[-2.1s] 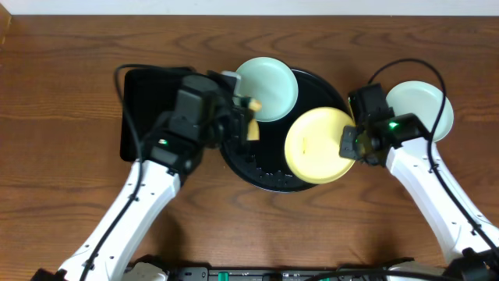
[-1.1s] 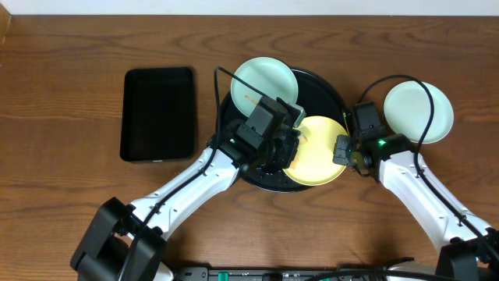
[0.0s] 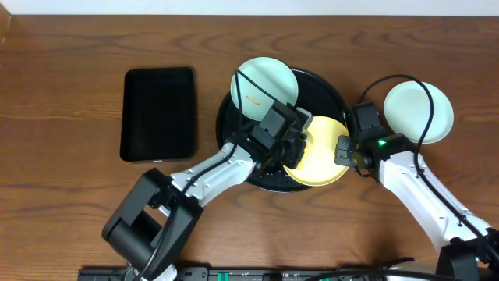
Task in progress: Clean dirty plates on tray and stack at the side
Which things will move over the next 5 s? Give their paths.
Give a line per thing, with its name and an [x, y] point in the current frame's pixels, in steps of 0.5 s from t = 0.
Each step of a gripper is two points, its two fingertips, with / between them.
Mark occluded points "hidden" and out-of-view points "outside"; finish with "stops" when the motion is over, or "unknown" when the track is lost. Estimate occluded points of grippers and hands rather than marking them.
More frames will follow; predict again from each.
yellow plate: [316, 151] [316, 152] [316, 152] [317, 152] [317, 153] [317, 153] [317, 153] [317, 153] [318, 153] [319, 152] [326, 115]
yellow and green sponge: [302, 148] [304, 148] [305, 149] [306, 149] [308, 148] [309, 147] [309, 143] [309, 139] [310, 130] [314, 112] [237, 88]
robot's left gripper: [302, 147]/[303, 148] [303, 147]/[305, 148] [308, 145]/[310, 147] [307, 149]/[308, 150] [310, 145]/[311, 146] [311, 143]/[312, 145] [312, 141]/[314, 142] [312, 133]/[313, 134] [311, 129]/[313, 130] [319, 106]/[321, 107] [234, 69]/[236, 69]
robot's right gripper: [352, 153]/[352, 153] [352, 153]/[352, 153] [352, 154]/[352, 154] [352, 154]/[352, 154] [353, 155]/[353, 155] [354, 155]/[354, 155] [354, 155]/[354, 155] [354, 155]/[354, 155] [354, 156]/[354, 156] [356, 155]/[356, 155] [363, 115]/[363, 115]

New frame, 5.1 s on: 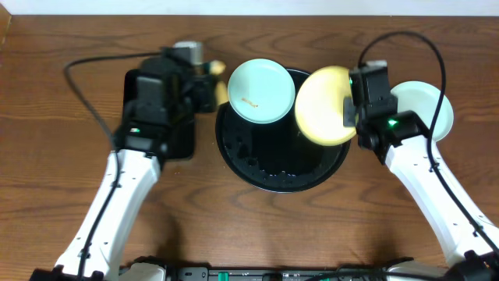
yellow plate: [328, 105] [327, 89] [329, 84] [329, 86] [383, 90] [436, 100] [420, 111] stops
yellow and green sponge: [218, 83] [177, 114] [179, 119] [179, 119] [179, 119] [179, 119] [179, 119] [179, 119] [177, 120] stops
robot's left gripper: [213, 79]/[215, 79] [175, 109]/[176, 109] [176, 114]/[178, 114] [176, 114]/[178, 114] [176, 114]/[178, 114] [176, 114]/[178, 114] [175, 114]/[177, 114] [175, 114]/[177, 114] [175, 114]/[176, 113] [172, 115]/[173, 114] [172, 119]/[174, 118]
robot's right gripper: [367, 100]/[367, 100] [350, 85]/[350, 85] [351, 89]/[351, 89] [336, 91]/[336, 91] [443, 91]/[443, 91] [463, 117]/[463, 117] [440, 113]/[457, 128] [358, 108]/[387, 116] [333, 111]/[362, 115] stops

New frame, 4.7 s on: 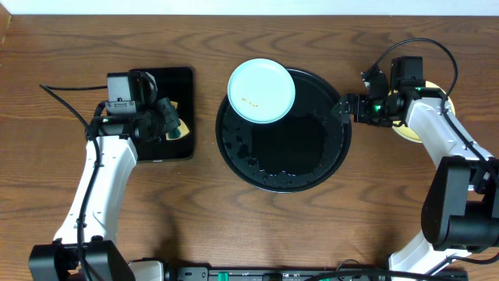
robot's left gripper: [172, 116]/[173, 115] [172, 120]/[174, 119] [171, 119]/[173, 118] [170, 120]/[172, 119] [170, 121]/[172, 120] [170, 123]/[172, 122] stops
robot's right gripper: [333, 111]/[362, 115] [333, 111]/[362, 115] [332, 105]/[361, 107] [317, 45]/[337, 29] [280, 56]/[296, 33] [273, 79]/[287, 62] [276, 74]/[279, 70] [277, 70]/[277, 70] [274, 65]/[285, 56] [273, 61]/[283, 52] [272, 68]/[277, 63]

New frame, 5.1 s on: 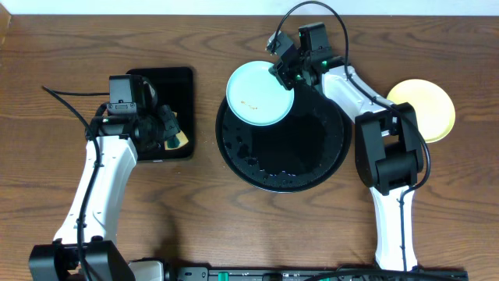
mint green plate: [260, 93] [260, 94] [262, 92] [294, 93] [323, 121] [327, 132] [327, 134] [327, 134] [329, 131] [332, 126] [334, 122]
robot's right gripper: [271, 70]/[277, 65] [276, 74]/[278, 72] [282, 75]/[282, 75] [336, 74]/[336, 74] [368, 116]/[368, 116] [361, 132]/[366, 132] [360, 125]/[376, 125] [361, 116]/[370, 117] [357, 133]/[365, 134] [358, 132]/[358, 132] [370, 118]/[370, 118]

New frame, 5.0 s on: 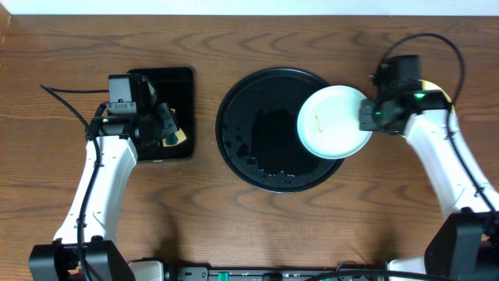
mint green plate: [334, 122] [318, 122] [318, 129] [321, 141] [319, 143] [318, 145] stops
yellow and green sponge: [172, 128] [194, 117] [244, 111] [273, 121] [286, 130] [299, 138] [308, 144] [311, 145] [313, 146] [312, 143] [311, 138]
robot's left gripper: [169, 122]/[171, 122] [187, 113]/[189, 112] [252, 105]/[254, 106] [275, 117]/[277, 117] [301, 133]/[303, 134] [303, 137]/[305, 138] [309, 140]/[311, 141] [312, 142]/[314, 143] [312, 143]/[314, 144] [312, 139]/[314, 140] [313, 134]/[315, 135]
robot's right gripper: [370, 118]/[370, 118] [348, 111]/[348, 111] [353, 123]/[353, 123] [353, 148]/[353, 148] stops

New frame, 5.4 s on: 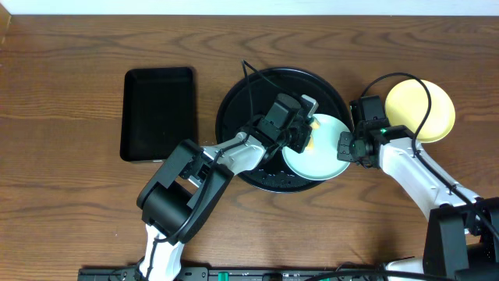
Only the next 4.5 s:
mint green plate: [317, 147] [317, 147] [317, 147] [317, 147] [317, 144] [316, 72] [310, 75] [304, 79] [313, 91] [343, 89]
yellow and green sponge: [310, 133] [310, 134] [308, 128] [314, 114] [291, 76] [155, 82] [157, 95] [159, 108] [157, 113] [161, 118]
robot's left gripper: [309, 128]/[310, 129] [309, 128]/[311, 129] [309, 120]/[310, 121] [316, 107]/[317, 108] [286, 65]/[288, 66] [153, 76]/[155, 76] [160, 106]/[162, 105] [159, 106]/[160, 105] [156, 109]/[158, 108] [152, 112]/[173, 105]
robot's right gripper: [352, 151]/[352, 151] [352, 151]/[352, 151] [352, 151]/[352, 151] [352, 151]/[352, 151] [353, 141]/[353, 141] [356, 65]/[356, 65] [331, 71]/[331, 71] [325, 73]/[325, 73] [346, 81]/[346, 81] [371, 86]/[372, 86]

